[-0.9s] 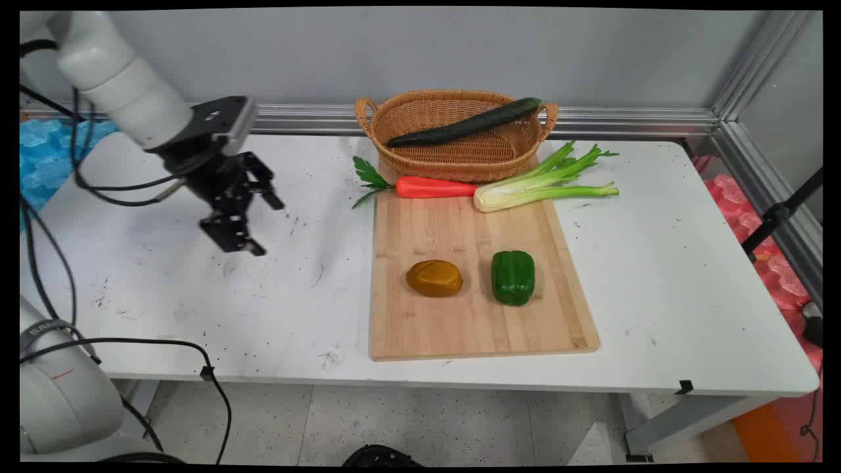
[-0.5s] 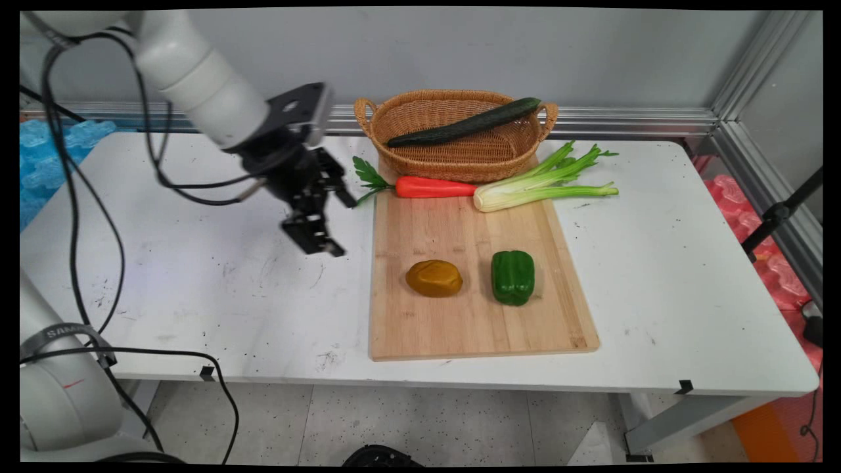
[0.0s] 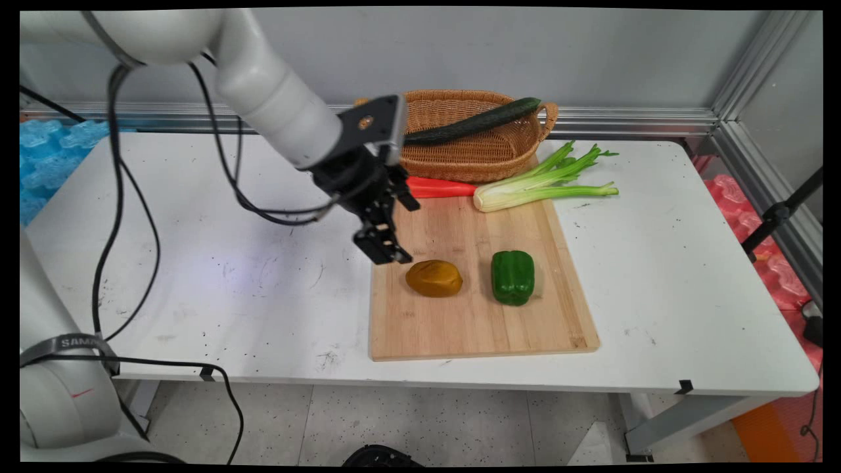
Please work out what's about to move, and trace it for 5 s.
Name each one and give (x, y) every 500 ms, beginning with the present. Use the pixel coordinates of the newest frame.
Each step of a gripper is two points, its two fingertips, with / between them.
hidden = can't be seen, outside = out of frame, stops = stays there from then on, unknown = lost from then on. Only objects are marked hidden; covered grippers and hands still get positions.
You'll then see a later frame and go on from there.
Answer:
brown potato: (434, 279) (434, 279) (434, 279) (435, 279) (435, 279) (438, 277) (444, 241) (453, 188) (466, 140) (484, 122) (500, 142)
black robot gripper: (407, 260)/(417, 209) (438, 274)/(444, 220) (441, 281)/(444, 234) (441, 288)/(443, 248) (442, 294)/(442, 261) (443, 292)/(443, 261) (448, 257)/(448, 226) (456, 204)/(455, 174) (468, 155)/(466, 127) (486, 134)/(483, 109) (502, 135)/(503, 103)

